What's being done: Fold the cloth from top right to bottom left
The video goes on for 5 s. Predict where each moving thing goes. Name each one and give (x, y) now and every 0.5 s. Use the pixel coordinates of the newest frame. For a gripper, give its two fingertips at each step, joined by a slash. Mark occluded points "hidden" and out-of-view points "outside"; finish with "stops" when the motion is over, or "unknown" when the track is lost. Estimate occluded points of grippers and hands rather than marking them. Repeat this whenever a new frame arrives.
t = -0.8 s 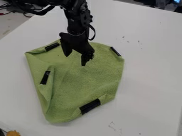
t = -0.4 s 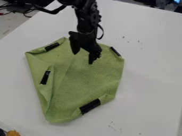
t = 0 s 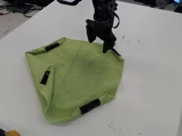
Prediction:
green cloth with black tape: (75, 77) (75, 77) (75, 77) (74, 77) (74, 77) (74, 75) (67, 78) (63, 81) (61, 82) (55, 86) (54, 87)
black robot gripper: (91, 43)/(104, 53) (98, 45)/(112, 54) (106, 47)/(120, 54) (109, 49)/(120, 55) (109, 50)/(112, 51) (108, 40)/(111, 41) (76, 41)/(79, 42) (48, 60)/(51, 61) (42, 75)/(45, 75) (19, 73)/(33, 75) (7, 61)/(28, 66)

